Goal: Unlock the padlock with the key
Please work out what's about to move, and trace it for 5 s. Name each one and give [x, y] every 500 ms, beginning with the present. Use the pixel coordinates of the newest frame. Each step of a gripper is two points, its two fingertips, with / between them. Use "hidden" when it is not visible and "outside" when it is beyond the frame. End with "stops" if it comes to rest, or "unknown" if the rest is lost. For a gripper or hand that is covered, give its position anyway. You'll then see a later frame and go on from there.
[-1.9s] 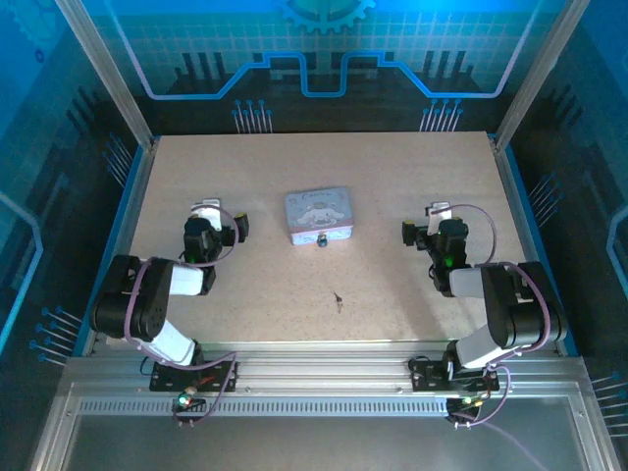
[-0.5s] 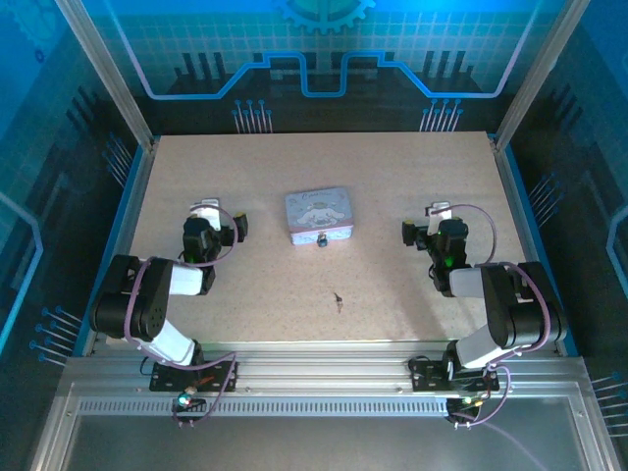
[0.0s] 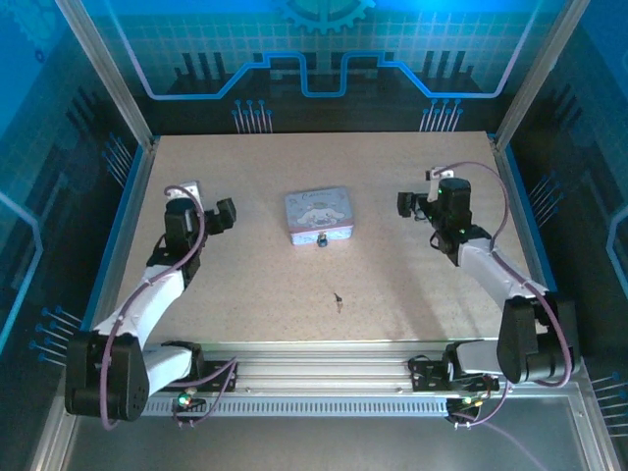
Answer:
small metal key: [339, 301] [339, 301] [339, 301] [339, 301] [339, 301] hidden hidden [317, 283] [314, 277] stops
robot's left gripper: [190, 210]/[224, 202] [240, 257]/[263, 252] [271, 276]/[293, 274] [272, 276]/[294, 273] [271, 276]/[294, 273] [271, 275]/[294, 271] [276, 284]/[294, 276] [289, 279]/[300, 273] [294, 263]/[302, 261] [301, 268]/[307, 265] [305, 270]/[313, 266]
robot's right gripper: [405, 195]/[440, 194] [345, 278]/[365, 272] [338, 298]/[349, 294] [335, 303]/[343, 300] [336, 302]/[340, 301] [337, 300]/[337, 300] [339, 297]/[339, 297] [326, 291]/[326, 291] [316, 280]/[316, 280] stops

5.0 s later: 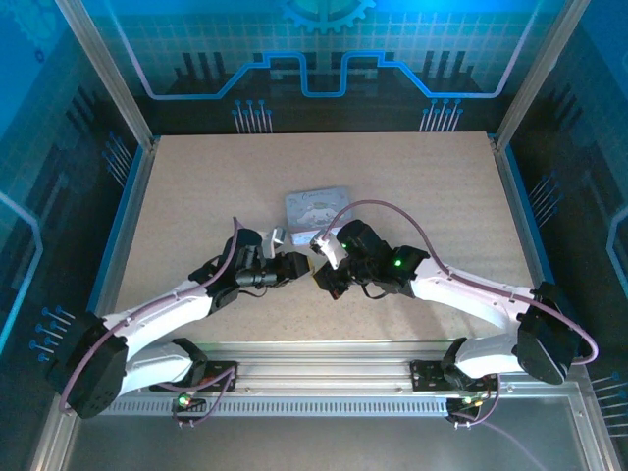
small metal key: [312, 273] [311, 274] [310, 274] [309, 271] [310, 260] [311, 248] [313, 245] [313, 243] [311, 238] stops
robot's left gripper: [305, 270]/[313, 266] [304, 268]/[313, 262] [310, 271]/[315, 267] [311, 268]/[311, 268] [303, 255]/[303, 255] [308, 237]/[308, 237] [319, 231]/[319, 231] [318, 230]/[318, 230] [306, 232]/[309, 236] [308, 228]/[309, 231] [309, 227]/[310, 229]
robot's right gripper: [315, 277]/[315, 277] [313, 282]/[313, 282] [313, 281]/[313, 281] [312, 280]/[312, 280] [310, 273]/[319, 264] [319, 250]/[330, 242] [317, 248]/[320, 244] [318, 246]/[318, 246] [317, 239]/[317, 239] stops

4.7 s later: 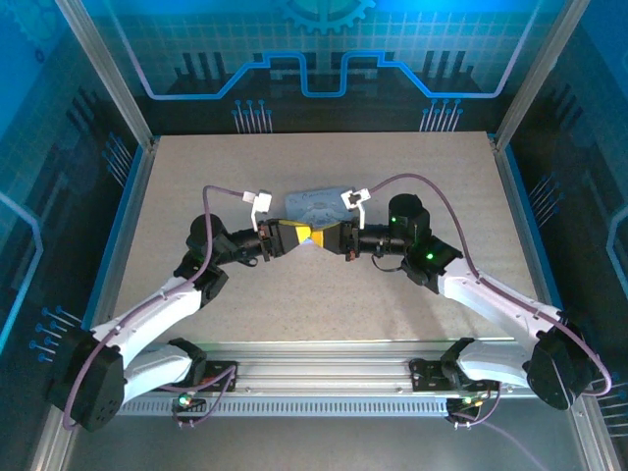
small metal key: [310, 236] [311, 237] [311, 237] [312, 243] [314, 249] [315, 255] [315, 257] [316, 255] [320, 243] [322, 238] [324, 237]
robot's left gripper: [309, 228]/[310, 230] [310, 228]/[311, 229] [312, 230]/[312, 230] [316, 238]/[316, 238] [315, 251]/[315, 251] [315, 255]/[315, 255] [316, 256]/[316, 256] [316, 254]/[316, 254] [308, 234]/[312, 243] [314, 232]/[317, 236] [320, 232]/[322, 235]
robot's right gripper: [314, 235]/[314, 235] [313, 236]/[313, 236] [314, 238]/[314, 238] [332, 224]/[335, 222] [318, 240]/[321, 238] [315, 245]/[316, 244] [315, 248]/[315, 247] [316, 247]/[316, 247] [329, 235]/[329, 235] [328, 224]/[328, 224] [327, 223]/[327, 223]

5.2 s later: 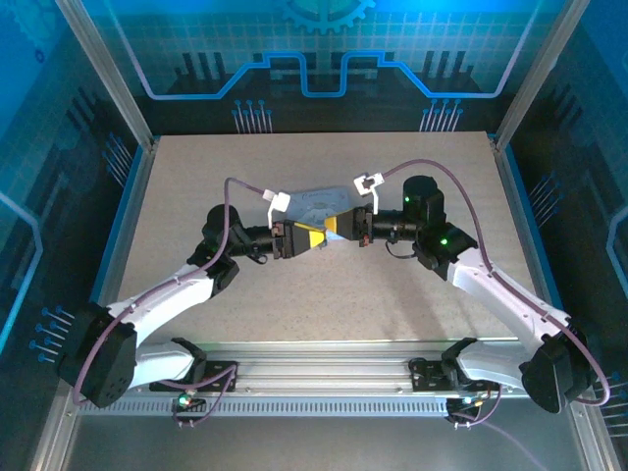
small metal key: [325, 236] [325, 237] [325, 237] [327, 240] [326, 237] [326, 237] [326, 237] [325, 236] [324, 236] [323, 236] [314, 248]
robot's left gripper: [322, 234]/[323, 237] [323, 236]/[324, 237] [323, 237]/[324, 238] [323, 237]/[323, 237] [323, 238]/[323, 238] [322, 238]/[323, 239] [322, 237]/[322, 238] [321, 236]/[322, 237] [322, 235]/[322, 236] [322, 236]/[322, 236] [313, 246]/[313, 246]

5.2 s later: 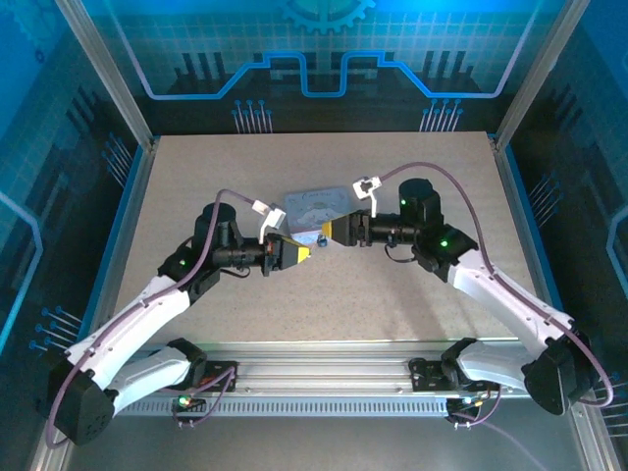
small metal key: [310, 253] [306, 257] [305, 257] [305, 253] [304, 249] [304, 248] [303, 247] [296, 249] [290, 251] [284, 255] [280, 263]
robot's left gripper: [308, 251]/[308, 251] [304, 255]/[304, 255] [304, 256]/[304, 256] [301, 248]/[304, 253] [299, 245]/[301, 248] [300, 242]/[302, 244] [302, 241]/[302, 243] [303, 242]/[303, 242] [290, 244]/[290, 244] [277, 262]/[277, 262] [276, 267]/[276, 267]
robot's right gripper: [324, 227]/[331, 224] [309, 252]/[312, 248] [309, 255]/[310, 253] [309, 248]/[309, 248] [311, 242]/[311, 242] [310, 240]/[310, 240] [310, 239]/[310, 239] [309, 238]/[309, 238] [312, 236]/[325, 234] [320, 253]/[337, 251] [313, 250]/[330, 247]

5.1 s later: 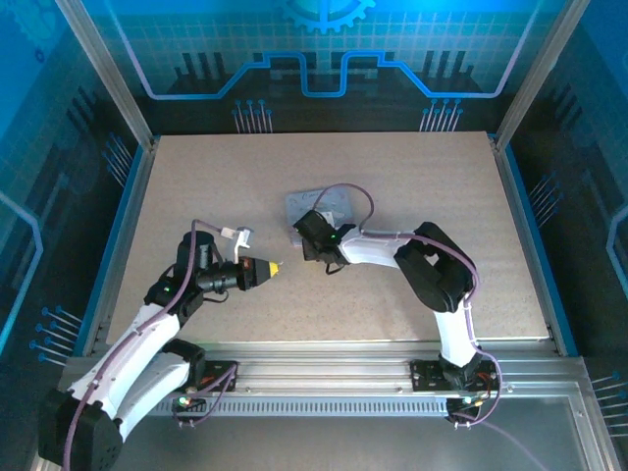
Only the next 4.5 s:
small metal key: [279, 265] [279, 266] [283, 268] [286, 270] [290, 270] [294, 260] [296, 254] stops
light blue tin box: [319, 216] [319, 216] [317, 218] [314, 221] [311, 224] [307, 226] stops
robot's left gripper: [276, 267]/[276, 267] [276, 268]/[276, 268] [276, 268]/[276, 268] [284, 275]/[284, 275] [287, 273]/[287, 273] [292, 264]/[292, 264] [290, 258]/[290, 258] stops
robot's right gripper: [312, 248]/[329, 246] [315, 244]/[329, 243] [317, 242]/[322, 242] [309, 245]/[314, 245] [304, 248]/[309, 249] [298, 246]/[303, 248] stops

